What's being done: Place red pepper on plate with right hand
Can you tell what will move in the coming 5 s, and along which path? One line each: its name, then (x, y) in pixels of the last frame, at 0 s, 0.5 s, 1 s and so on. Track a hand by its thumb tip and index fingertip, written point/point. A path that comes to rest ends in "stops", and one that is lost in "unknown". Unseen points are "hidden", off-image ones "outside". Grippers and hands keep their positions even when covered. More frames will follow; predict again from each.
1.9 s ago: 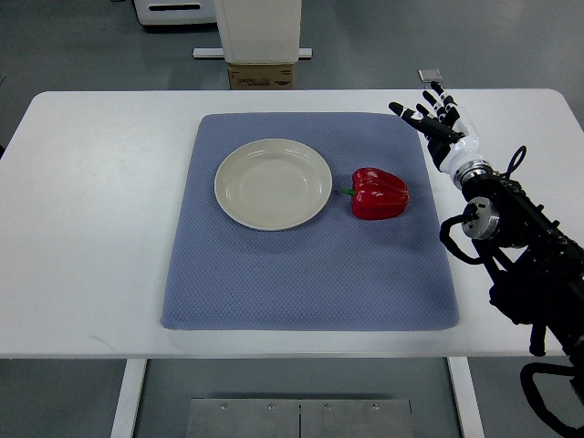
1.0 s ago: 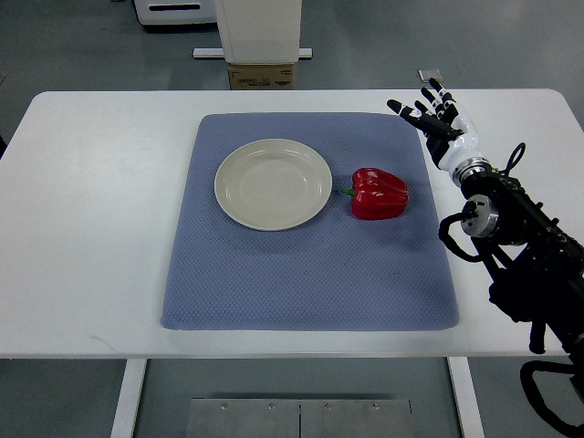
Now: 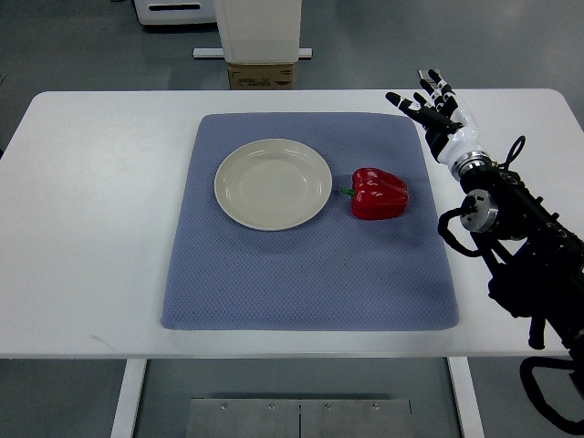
red bell pepper: (378, 193) (378, 193) (378, 193) (378, 193) (378, 193) (378, 193) (378, 193) (378, 193) (378, 193) (377, 192) (379, 179)
white and black robot hand: (387, 95)/(431, 71) (381, 96)/(424, 67) (373, 99)/(414, 54) (357, 108)/(389, 45) (344, 135)/(359, 59) (344, 172)/(336, 91) (352, 198)/(333, 122) (363, 216)/(338, 143) (371, 219)/(346, 155) (373, 215)/(350, 164) (373, 200)/(355, 153)

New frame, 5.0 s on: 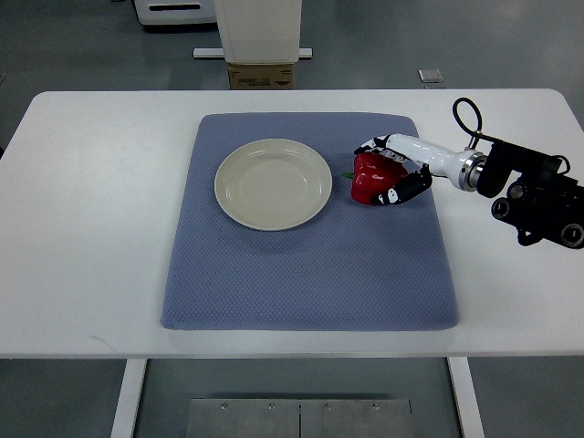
red bell pepper: (379, 179) (357, 141) (284, 136) (280, 151) (276, 166) (280, 182) (286, 184) stops
white and black robot hand: (373, 200)/(355, 152) (351, 164)/(334, 112) (277, 159)/(260, 105) (273, 173)/(257, 121) (269, 188)/(254, 137) (275, 204)/(259, 153) (280, 214)/(264, 137) (268, 174)/(263, 94) (283, 134)/(305, 64) (312, 104)/(352, 51) (357, 86)/(404, 52)

